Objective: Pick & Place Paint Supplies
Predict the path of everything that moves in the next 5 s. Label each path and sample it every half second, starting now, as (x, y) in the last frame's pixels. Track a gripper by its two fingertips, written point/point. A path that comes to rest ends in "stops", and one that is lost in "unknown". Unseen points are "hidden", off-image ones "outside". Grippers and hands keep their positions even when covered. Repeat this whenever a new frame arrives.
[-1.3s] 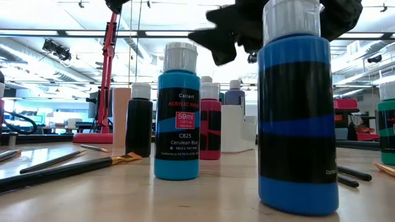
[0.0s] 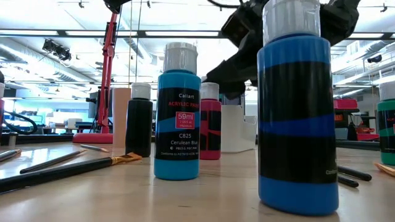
red paint bottle: (210, 121) (217, 107) (225, 94) (233, 80) (240, 92) (248, 105) (254, 115) hidden hidden hidden hidden
robot's right gripper: (208, 81)/(198, 91) (204, 88)/(195, 97) (195, 38)/(191, 45) (226, 62)/(230, 64) (246, 84)/(250, 85) (246, 92)/(250, 93) (246, 98)/(251, 99) (245, 103)/(250, 104) (244, 113)/(249, 114) (235, 88)/(243, 90) (230, 50)/(230, 60)

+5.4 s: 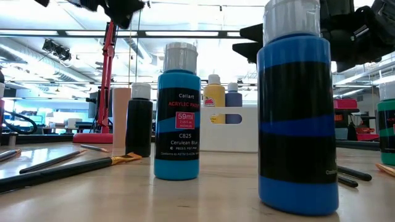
green paint bottle: (391, 124) (391, 124) (391, 124) (393, 124) (387, 124) (365, 125) (297, 131) (228, 137) (207, 142) (199, 147) (194, 146)
robot's left gripper: (146, 9)/outside (154, 42)/(138, 32) (160, 28)/(145, 16) (162, 25)/(147, 13) (168, 9)/outside outside outside outside (171, 9)/outside stops
robot's right gripper: (239, 34)/(232, 48) (310, 5)/(275, 22) outside/(356, 45) outside/(390, 79) outside/(369, 93) outside/(366, 96) (356, 56)/(335, 60) (231, 50)/(231, 50) (226, 44)/(226, 46) (212, 47)/(207, 56) (211, 116)/(199, 121)

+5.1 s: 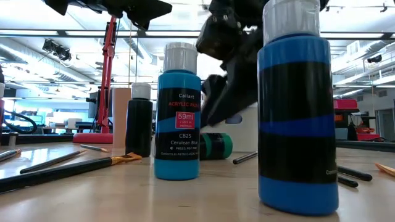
green paint bottle: (193, 146) (193, 147) (207, 66) (217, 37) (225, 22) (233, 7) (233, 7) (225, 34) (211, 78) (207, 103) (206, 120)
robot's left gripper: (171, 8)/outside (172, 7)/outside (172, 5)/outside (176, 12)/(171, 2) outside outside outside (223, 9)/(224, 2) (209, 60)/(212, 57) (209, 89)/(213, 88) (203, 106)/(208, 104)
robot's right gripper: (212, 128)/(200, 130) (216, 159)/(206, 156) (219, 79)/(210, 83) (237, 19)/(235, 21) (230, 7)/(230, 11) (230, 15)/(229, 18) (229, 14)/(229, 18) (230, 34)/(229, 38) (236, 68)/(237, 67) stops

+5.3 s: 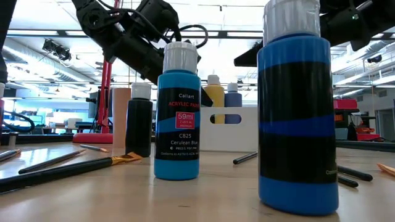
dark blue paint bottle: (296, 108) (296, 108) (296, 108) (296, 108) (296, 108) (315, 107) (235, 49) (241, 70) (246, 90) (249, 111) hidden
cerulean blue paint bottle: (178, 113) (178, 113) (178, 113) (178, 113) (178, 113) (178, 113) (178, 113) (164, 127) (149, 142) (145, 147) (142, 147)
robot's left gripper: (205, 108)/(210, 107) (205, 96)/(210, 93) (196, 52)/(200, 46) (195, 54)/(199, 48) (195, 53)/(200, 45) (196, 50)/(201, 40) (196, 49)/(201, 39) (185, 8)/outside (182, 4)/outside (182, 8)/outside (182, 8)/outside
robot's right gripper: (234, 63)/(234, 65) (243, 46)/(232, 54) outside/(239, 10) outside outside/(253, 36) (338, 5)/(272, 29) outside outside/(230, 4) (242, 66)/(245, 67) (246, 92)/(249, 93) (245, 111)/(248, 110)

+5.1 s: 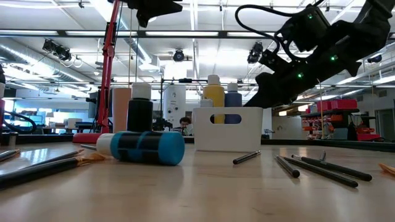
robot's left gripper: (182, 9)/outside (179, 18)/(180, 10) (176, 24)/(175, 15) (161, 44)/(152, 34) (158, 89)/(155, 85) (151, 84)/(147, 78) (150, 87)/(146, 80) (154, 85)/(148, 78) (148, 93)/(142, 88) (150, 90)/(146, 86) (151, 90)/(147, 86)
robot's right gripper: (245, 111)/(248, 110) (243, 104)/(249, 103) (234, 69)/(236, 75) (236, 62)/(236, 69) (236, 58)/(236, 67) (237, 59)/(236, 68) (237, 59)/(236, 67) (237, 59)/(236, 67) (237, 59)/(236, 67) (237, 56)/(235, 65) (237, 42)/(234, 54)

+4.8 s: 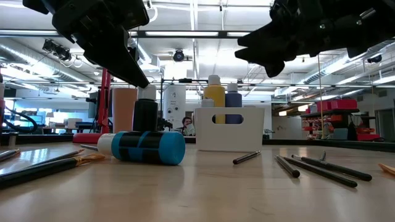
black paint bottle: (144, 120) (145, 120) (147, 119) (165, 96) (193, 63) (195, 62) (203, 61) (225, 55) (246, 50) (241, 71) (230, 99)
robot's left gripper: (150, 90)/(146, 86) (153, 94)/(148, 88) (156, 91)/(150, 86) (174, 70)/(170, 66) (196, 34)/(194, 30) (196, 35)/(195, 32) (195, 37)/(194, 34) (194, 40)/(195, 39) (190, 42)/(194, 42) (193, 38)/(197, 36) (194, 38)/(197, 36)
robot's right gripper: (237, 43)/(234, 55) (237, 42)/(234, 54) (237, 42)/(234, 54) (240, 38)/(236, 50) (214, 37)/(211, 48) (187, 42)/(187, 54) (187, 49)/(187, 56) (194, 56)/(194, 64) (234, 29)/(234, 37) (238, 61)/(243, 66) (221, 86)/(229, 88)

